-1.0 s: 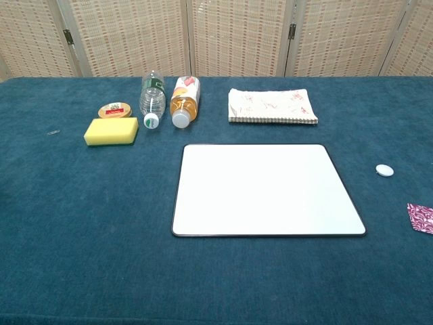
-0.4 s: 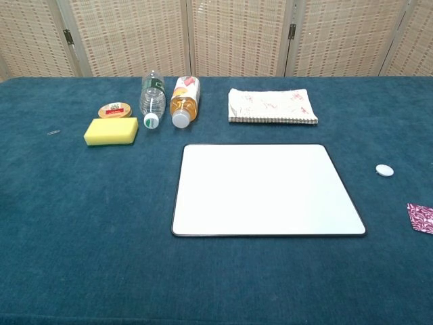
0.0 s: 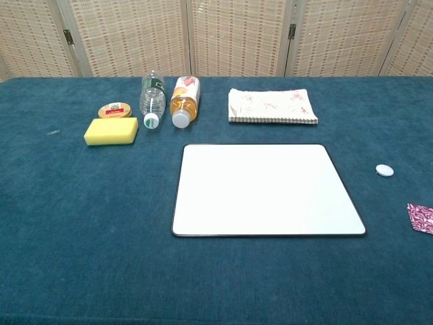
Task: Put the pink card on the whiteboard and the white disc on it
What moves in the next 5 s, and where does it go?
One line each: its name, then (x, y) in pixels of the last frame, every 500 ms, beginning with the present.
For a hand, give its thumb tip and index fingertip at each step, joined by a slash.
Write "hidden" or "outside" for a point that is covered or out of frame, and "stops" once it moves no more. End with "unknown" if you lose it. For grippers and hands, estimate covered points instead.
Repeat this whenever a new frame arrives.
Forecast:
pink patterned card: (432, 221) (432, 221) (432, 221) (432, 221) (432, 222) (430, 204) (359, 174) (311, 172) (303, 178) stops
grey five-fingered robot hand: outside outside outside (432, 235)/(432, 205) (432, 236)/(432, 208) (432, 219)/(427, 191) (365, 189)/(354, 162) (325, 182)/(307, 139) (340, 173)/(320, 120) (394, 160)/(376, 137) (393, 173)/(375, 153)

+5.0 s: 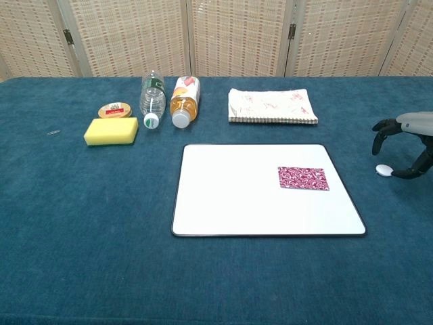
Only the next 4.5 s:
white disc: (384, 171) (384, 171) (384, 171) (387, 173) (385, 169) (375, 154) (317, 160) (312, 169) (309, 179) (309, 179)
grey five-fingered robot hand: (393, 173)/(375, 153) (398, 179)/(380, 160) (389, 179)/(374, 165) (392, 178)/(378, 168) (388, 175)/(375, 165) (380, 158)/(365, 152) (321, 166)/(306, 158) (316, 175)/(302, 167) (319, 181)/(289, 133) (409, 167)/(380, 95)

